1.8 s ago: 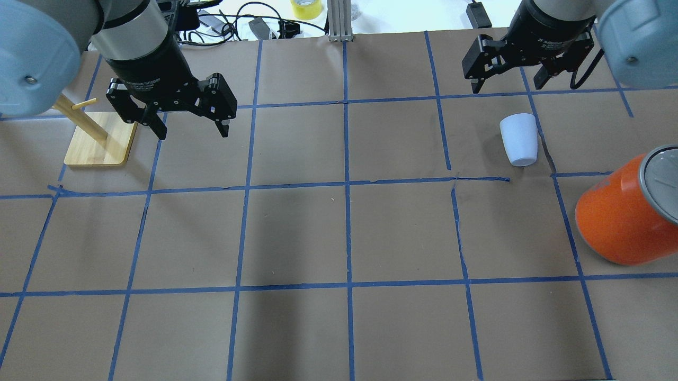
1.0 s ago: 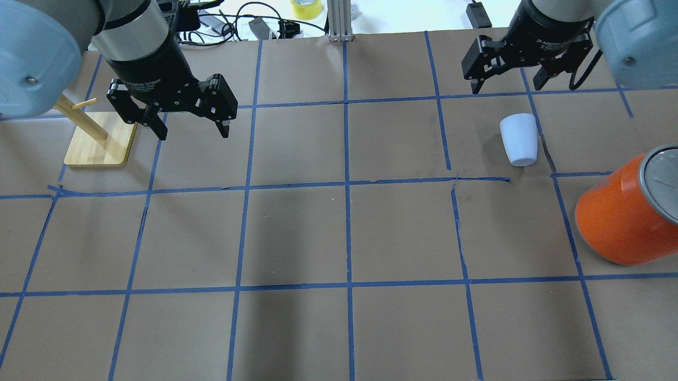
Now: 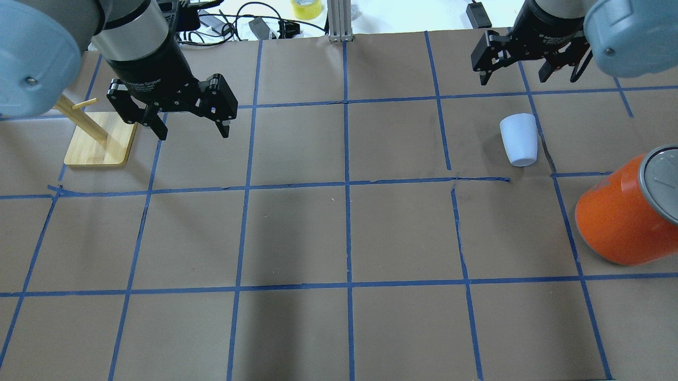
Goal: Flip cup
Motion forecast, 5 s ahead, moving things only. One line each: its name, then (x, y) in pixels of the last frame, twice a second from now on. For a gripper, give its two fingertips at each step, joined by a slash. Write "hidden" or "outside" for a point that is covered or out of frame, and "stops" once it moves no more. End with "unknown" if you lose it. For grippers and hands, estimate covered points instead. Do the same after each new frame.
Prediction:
robot's right gripper: (486, 80)/(539, 78) (503, 80)/(550, 81) (500, 96)/(541, 95) (503, 109)/(542, 109) (500, 125)/(539, 123) (501, 129)/(539, 126) (505, 132)/(542, 130) (504, 129)/(541, 128) (502, 128)/(538, 128) (502, 131)/(534, 132) (509, 132)/(528, 132)

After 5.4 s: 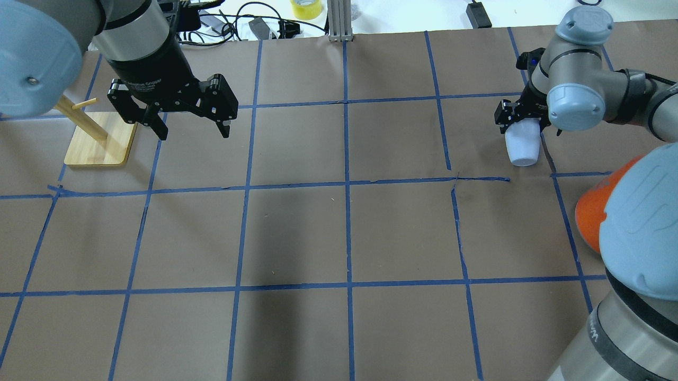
pale blue cup: (523, 141) (492, 140) (460, 140) (429, 141) (400, 147) (372, 153) (345, 159) (333, 164) (328, 168) stops
robot's right gripper: (513, 132)/(525, 132) (500, 127)/(512, 126) (456, 127)/(467, 122) (405, 142)/(413, 133) (368, 155)/(373, 144) (349, 160)/(351, 148) (335, 167)/(333, 155) (321, 172)/(320, 160) (316, 176)/(315, 164) (316, 179)/(315, 167) (313, 181)/(313, 169)

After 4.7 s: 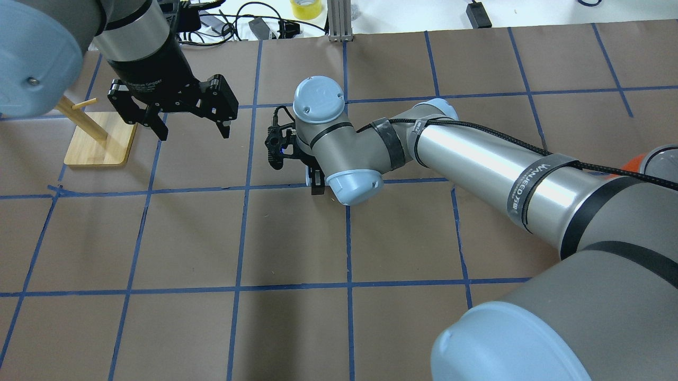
robot's left gripper: (168, 136)/(225, 133) (168, 136)/(225, 133) (168, 136)/(225, 133) (168, 136)/(225, 133) (168, 136)/(225, 133) (168, 133)/(224, 129) (177, 119)/(230, 114) (197, 125)/(244, 121) (232, 152)/(272, 147) (270, 160)/(304, 147) (289, 162)/(315, 144)
robot's right gripper: (315, 179)/(315, 168) (312, 182)/(312, 170) (312, 184)/(312, 172) (308, 184)/(307, 166) (307, 194)/(304, 160) (309, 191)/(307, 156) (321, 174)/(321, 138) (353, 151)/(359, 113) (396, 137)/(413, 100) (432, 124)/(467, 93) (453, 106)/(508, 92)

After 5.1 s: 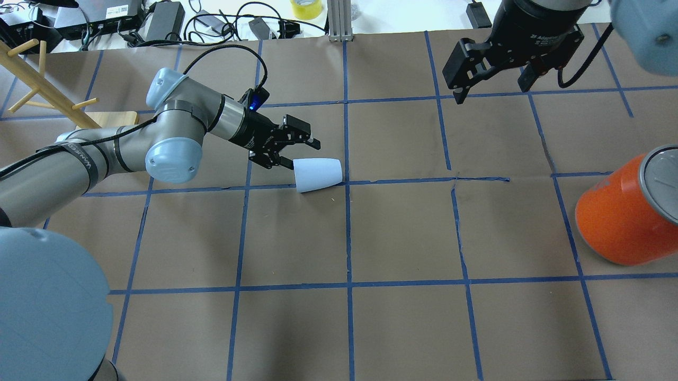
pale blue cup: (318, 175) (318, 175) (313, 154) (294, 132) (237, 116) (204, 113) (198, 122) (194, 128) stops
robot's left gripper: (294, 164)/(318, 145) (302, 171)/(322, 154) (316, 154)/(320, 150) (302, 113)/(303, 112) (238, 97)/(241, 97) (210, 102)/(212, 102) (201, 108)/(203, 108) (205, 119)/(208, 119) (191, 114)/(218, 113) (176, 103)/(217, 101) (172, 120)/(222, 119)
robot's right gripper: (459, 99)/(518, 89) (475, 116)/(538, 109) (468, 106)/(531, 100) stops

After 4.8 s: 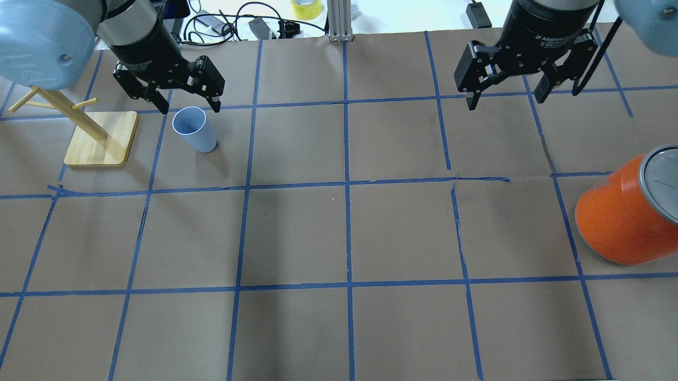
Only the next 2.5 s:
robot's left gripper: (169, 110)/(217, 108) (163, 143)/(218, 145) (153, 136)/(210, 139) (146, 112)/(203, 115) stops

